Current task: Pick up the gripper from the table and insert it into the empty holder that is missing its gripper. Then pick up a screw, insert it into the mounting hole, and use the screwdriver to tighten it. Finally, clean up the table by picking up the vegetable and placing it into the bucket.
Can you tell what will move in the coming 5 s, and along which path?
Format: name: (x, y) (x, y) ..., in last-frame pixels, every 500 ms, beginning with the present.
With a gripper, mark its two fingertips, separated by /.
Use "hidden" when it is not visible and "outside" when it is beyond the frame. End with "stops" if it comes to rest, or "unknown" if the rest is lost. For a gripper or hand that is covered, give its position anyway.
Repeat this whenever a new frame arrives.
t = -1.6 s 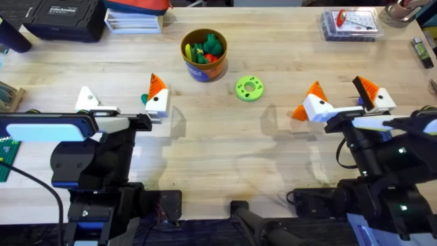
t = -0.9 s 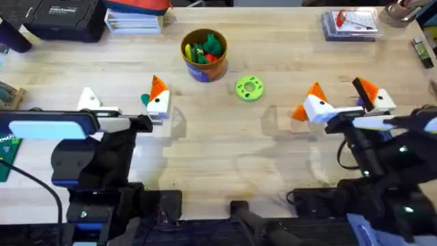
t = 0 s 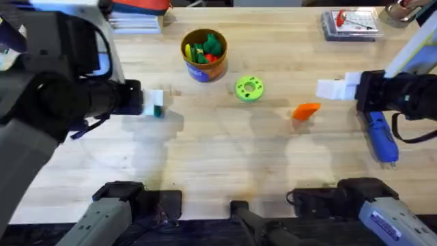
left gripper: (117, 100)/(164, 100) (117, 58)/(183, 72) (117, 16)/(203, 44) (125, 31)/(208, 60) (134, 61)/(209, 86) (143, 74)/(210, 96) (151, 81)/(212, 105) (158, 84)/(215, 112) (174, 91)/(226, 131) (184, 98)/(230, 143) (184, 99)/(230, 143)
right gripper: (318, 92)/(362, 92) (316, 103)/(360, 102) (313, 114)/(358, 113) (314, 119)/(358, 118) (315, 123)/(359, 121) (315, 124)/(359, 122) (315, 124)/(359, 122) (315, 124)/(359, 122) (315, 124)/(359, 122) (314, 123)/(358, 120) (309, 119)/(350, 113)

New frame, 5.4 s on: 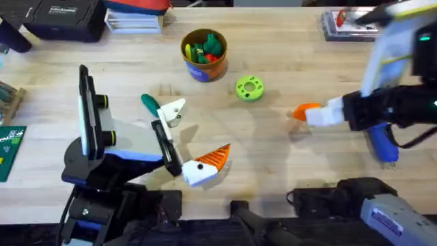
orange gripper finger: (305, 111) (305, 112) (305, 112) (307, 106) (301, 81) (260, 82) (224, 95) (220, 107) (215, 112) (211, 111) (205, 110)
right gripper: (305, 116)/(344, 107) (303, 116)/(332, 108) (302, 116)/(320, 109) (302, 109)/(311, 103) (293, 86)/(299, 81) (250, 86)/(256, 86) (218, 96)/(224, 100) (218, 104)/(223, 111) (217, 107)/(222, 116) (215, 106)/(220, 116) (211, 105)/(217, 116)

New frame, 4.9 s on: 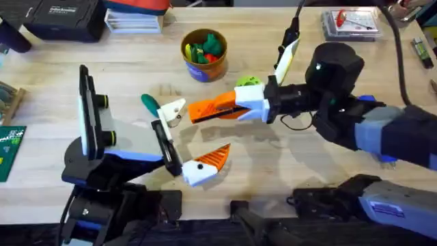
orange gripper finger: (207, 110) (198, 109) (188, 108) (183, 107) (181, 106) (180, 105) (185, 109) (188, 111) stops
left gripper: (184, 99)/(230, 143) (182, 98)/(229, 139) (179, 96)/(227, 135) (177, 95)/(226, 132) (175, 94)/(224, 129) (173, 93)/(224, 128) (184, 98)/(227, 135) (208, 106)/(229, 142) stops
right gripper: (213, 105)/(219, 116) (202, 103)/(208, 114) (191, 101)/(197, 112) (183, 99)/(190, 111) (179, 98)/(186, 110) (178, 96)/(185, 109) (180, 93)/(188, 110) (191, 84)/(204, 107) (221, 74)/(243, 87) (234, 88)/(259, 87) (236, 102)/(257, 92)

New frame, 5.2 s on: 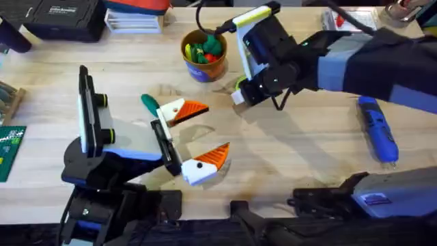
right gripper: (237, 103)/(255, 92) (241, 99)/(251, 94) (244, 96)/(249, 94) (236, 84)/(240, 81) (227, 71)/(231, 68) (183, 100)/(187, 98) (175, 109)/(179, 107) (174, 110)/(178, 108) (171, 114)/(181, 106) (168, 118)/(186, 105) (174, 118)/(199, 98)

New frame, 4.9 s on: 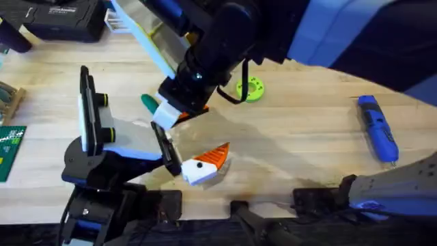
orange gripper finger: (188, 111) (188, 111) (188, 111) (189, 111) (197, 124) stops
small black screw: hidden (175, 109) (175, 109) (175, 111) (181, 124) stops
left gripper: (209, 108)/(229, 142) (209, 108)/(229, 142) (209, 108)/(229, 142) (209, 109)/(229, 141) (216, 119)/(217, 120) stops
right gripper: (166, 122)/(189, 103) (207, 102)/(236, 77) (247, 107)/(277, 85) (264, 127)/(286, 96) (261, 131)/(278, 96) (293, 85)/(323, 70) (343, 64)/(382, 61) (354, 101)/(394, 103) (354, 120)/(392, 121) (354, 119)/(385, 118) (360, 112)/(384, 112)

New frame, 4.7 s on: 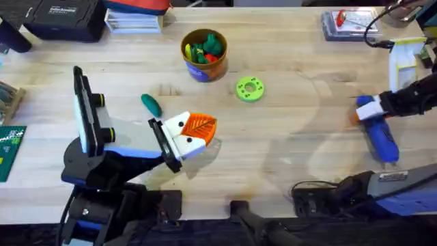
blue electric screwdriver: (378, 131) (379, 123) (380, 82) (382, 31) (314, 19) (254, 22) (200, 41) (170, 53) (164, 55) stops
right gripper: (354, 118)/(382, 117) (363, 107)/(386, 109) (372, 60)/(394, 64) (381, 3)/(403, 10) (313, 2)/(331, 3) (247, 4)/(262, 0) (182, 28)/(197, 12) (148, 47)/(163, 25) (142, 53)/(156, 31) (142, 57)/(154, 36) (142, 58)/(154, 37)

